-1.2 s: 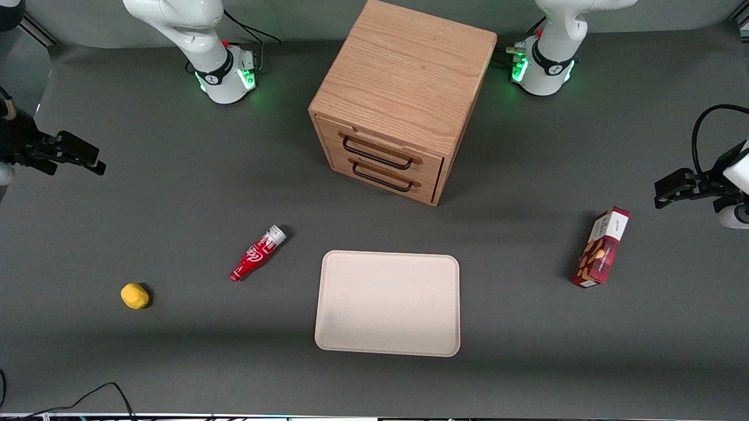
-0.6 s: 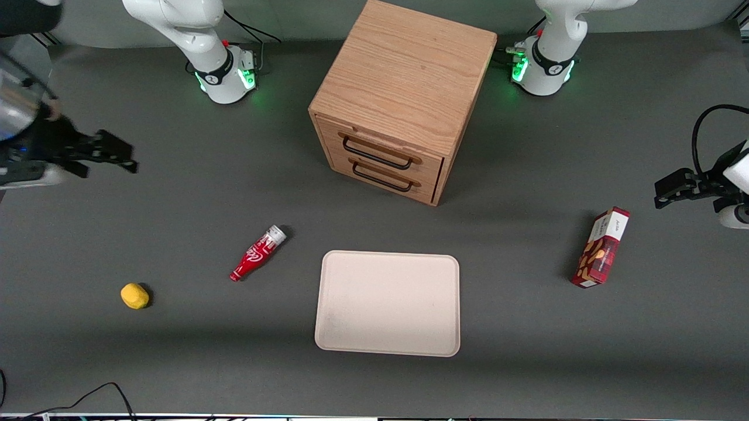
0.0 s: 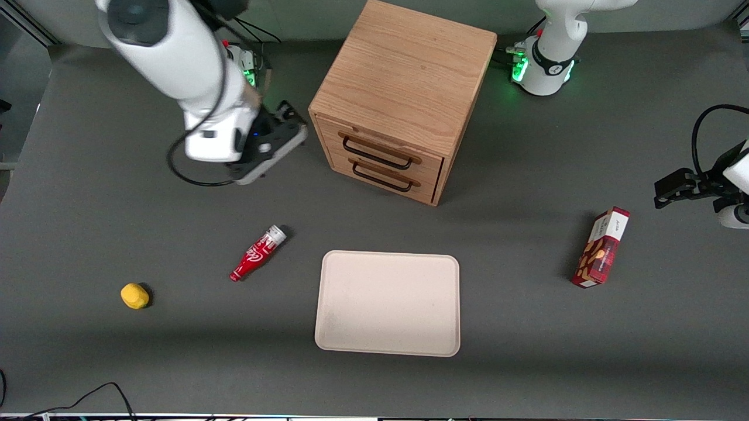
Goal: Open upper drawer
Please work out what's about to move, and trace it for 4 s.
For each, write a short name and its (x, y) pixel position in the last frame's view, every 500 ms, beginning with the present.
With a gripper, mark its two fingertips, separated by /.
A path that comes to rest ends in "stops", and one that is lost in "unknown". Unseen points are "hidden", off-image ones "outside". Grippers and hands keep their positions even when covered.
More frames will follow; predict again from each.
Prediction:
wooden upper drawer with black handle: (399, 104) (399, 105) (395, 113) (392, 121) (389, 129) (376, 156) (365, 180) (358, 195) (357, 196)
left gripper: (297, 116)/(284, 105) (377, 121)/(349, 108) (379, 137)/(352, 127) (382, 154)/(354, 146) (384, 171)/(357, 165) (358, 199)/(334, 192) (333, 225)/(314, 216) (316, 239)/(300, 230) (314, 240)/(299, 230)

